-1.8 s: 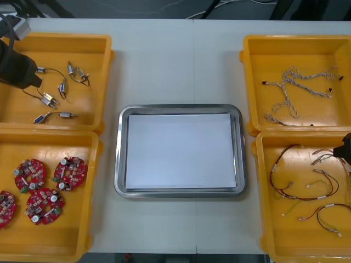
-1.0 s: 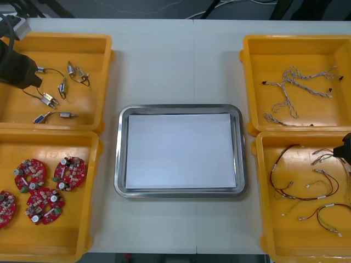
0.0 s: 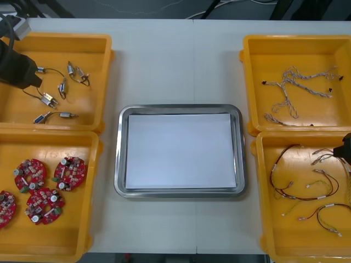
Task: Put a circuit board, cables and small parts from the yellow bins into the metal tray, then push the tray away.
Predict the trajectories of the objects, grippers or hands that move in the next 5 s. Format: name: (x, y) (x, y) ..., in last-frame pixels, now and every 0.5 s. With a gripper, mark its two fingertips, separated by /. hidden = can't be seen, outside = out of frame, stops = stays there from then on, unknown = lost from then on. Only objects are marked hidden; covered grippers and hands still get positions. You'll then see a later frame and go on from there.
robot's left gripper: (39, 84)/(20, 78) (39, 84)/(20, 78) (39, 84)/(20, 78) (38, 98)/(20, 93) (36, 94)/(18, 90) (22, 86)/(4, 80) (4, 92)/outside outside outside outside outside
robot's right gripper: (335, 154)/outside (335, 154)/outside (335, 154)/outside (336, 155)/outside outside outside (336, 170)/(345, 189) (321, 180)/(328, 198) (319, 184)/(326, 202) (316, 185)/(322, 204) (312, 183)/(318, 201)

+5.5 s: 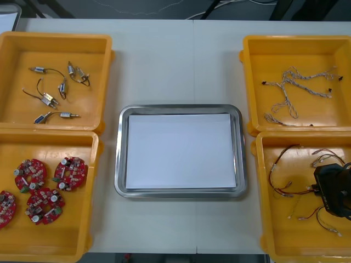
red, black and yellow cable: (312, 185) (312, 185) (315, 181) (320, 177) (323, 172) (325, 167) (327, 161) (319, 156) (305, 158) (293, 160) (293, 160)
robot's left gripper: outside outside outside outside outside outside outside (4, 186)/outside (11, 193)/outside (22, 195)/(11, 182) (24, 190)/(14, 177)
robot's right gripper: (314, 190)/(315, 192) (315, 190)/(315, 191) (320, 196)/(320, 197) (329, 189)/(329, 190) (341, 172)/(342, 172) (341, 169)/(341, 169) (336, 159)/(336, 159) (327, 153)/(328, 153) (313, 153)/(314, 153) (301, 155)/(301, 155) (301, 154)/(302, 154)

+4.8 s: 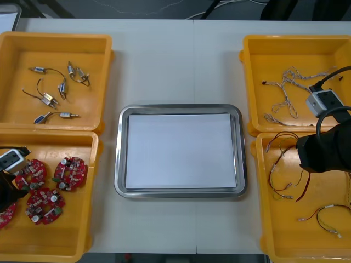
round red circuit board: (30, 175) (30, 175) (30, 175) (29, 174) (27, 173) (21, 169) (13, 154) (29, 141) (72, 139) (102, 139) (124, 144)
robot's left gripper: (26, 192)/(15, 179) (23, 189)/(12, 176) (26, 190)/(16, 178) (25, 190)/(17, 180) (22, 187)/(21, 186) (17, 185)/(16, 183) (6, 170)/(5, 169) (27, 159)/(25, 158) (72, 157)/(70, 156) (103, 155)/(101, 154) (125, 159)/(124, 158)

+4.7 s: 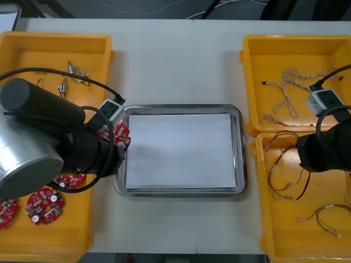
round red circuit board: (113, 139) (131, 147) (137, 155) (145, 159) (146, 163) stops
red, black and yellow cable: (293, 160) (293, 160) (293, 160) (293, 160) (293, 160) (293, 160) (293, 160) (293, 160) (293, 160) (269, 161) (244, 162)
robot's left gripper: (113, 156)/(111, 155) (130, 163)/(128, 162) (134, 173)/(132, 172) (142, 176)/(141, 175) (144, 180)/(142, 179) (144, 179)/(142, 178) (152, 182)/(138, 172) (156, 178)/(141, 169) (134, 155)/(117, 148) (91, 127)/(72, 124) (57, 113)/(37, 112)
robot's right gripper: (301, 154)/(302, 153) (301, 154)/(302, 153) (301, 154)/(302, 153) (301, 154)/(302, 153) (301, 154)/(302, 153) (301, 154)/(302, 153) (301, 154)/(302, 153) (301, 154)/(302, 153) (301, 154)/(302, 153) (289, 156)/(289, 156) (248, 155)/(248, 154)

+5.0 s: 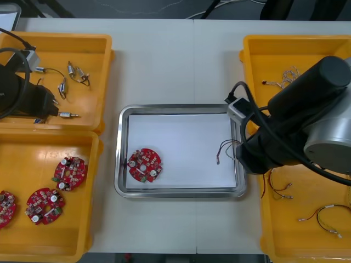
red, black and yellow cable: (244, 162) (229, 164) (208, 162) (203, 163) stops
robot's left gripper: (57, 113)/(37, 112) (49, 104)/(30, 102) (41, 96)/(22, 95) (33, 99)/(16, 93) (43, 100)/(28, 93) (42, 110)/(32, 99) (38, 112)/(29, 102) (36, 106)/(26, 96) (29, 110)/(18, 99) (40, 114)/(30, 103) (47, 115)/(37, 104)
robot's right gripper: (248, 155)/(248, 154) (229, 157)/(229, 157) (204, 155)/(204, 154) (201, 155)/(201, 155) (199, 158)/(199, 157) (197, 167)/(200, 154) (202, 162)/(207, 147) (219, 145)/(227, 130) (236, 116)/(247, 104) (267, 105)/(282, 98) (298, 102)/(316, 100)

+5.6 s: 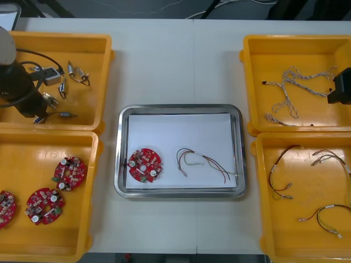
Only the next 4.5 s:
white twisted cable: (291, 89) (291, 89) (291, 89) (291, 89) (291, 89) (291, 89) (291, 89) (291, 89) (294, 90) (306, 89)
robot's left gripper: (45, 116)/(35, 105) (42, 121)/(33, 111) (38, 119)/(35, 116) (37, 117)/(37, 116) (40, 119)/(33, 112) (37, 116)/(31, 110) (39, 120)/(33, 114) (46, 122)/(41, 116) (45, 120)/(42, 117) (45, 115)/(42, 112)
robot's right gripper: (330, 102)/(349, 103) (334, 106)/outside (318, 90)/(336, 92) (307, 79)/(324, 80) (290, 83)/(305, 84) (283, 93)/(297, 94) (282, 96)/(291, 97) (285, 96)/(286, 96) (289, 95)/(289, 95) (303, 91)/(304, 91)

